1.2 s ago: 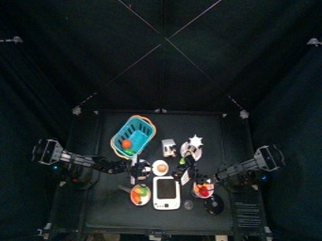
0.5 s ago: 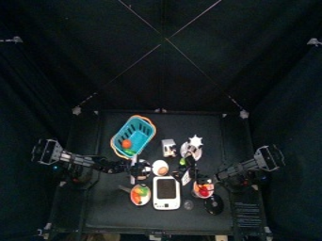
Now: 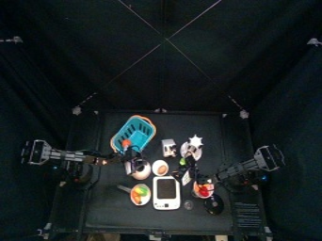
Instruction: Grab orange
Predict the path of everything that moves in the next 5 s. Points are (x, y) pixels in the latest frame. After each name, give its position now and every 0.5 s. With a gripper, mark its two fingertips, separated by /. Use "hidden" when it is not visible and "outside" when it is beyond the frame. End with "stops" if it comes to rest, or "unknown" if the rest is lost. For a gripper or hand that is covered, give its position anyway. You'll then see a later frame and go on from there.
orange: (126, 144) (127, 144) (127, 144) hidden hidden hidden hidden hidden (137, 138) (143, 146) (146, 155)
teal basket with orange handles: (133, 137) (133, 137) (133, 137) (132, 138) (130, 139) (128, 140) stops
green toy vegetable: (129, 152) (129, 152) (129, 152) (126, 152) (123, 152) (120, 152) (120, 152) (120, 152) (120, 152) (120, 152) hidden
left gripper: (144, 164)/(142, 168) (139, 153)/(137, 159) (133, 143)/(131, 151) (133, 140)/(130, 148) (133, 140)/(130, 147) (134, 139)/(129, 147) (135, 137)/(131, 145) (137, 135)/(134, 143) (139, 134)/(138, 142) (144, 142)/(144, 150) (148, 151)/(147, 160)
right gripper: (172, 175)/(174, 172) (171, 175)/(173, 172) (171, 176)/(173, 173) (171, 176)/(173, 173) (171, 176)/(173, 173) (171, 176)/(173, 173) (171, 176)/(173, 173) (171, 176)/(173, 173) (171, 178)/(173, 175) (173, 182)/(175, 179) (176, 187)/(176, 184)

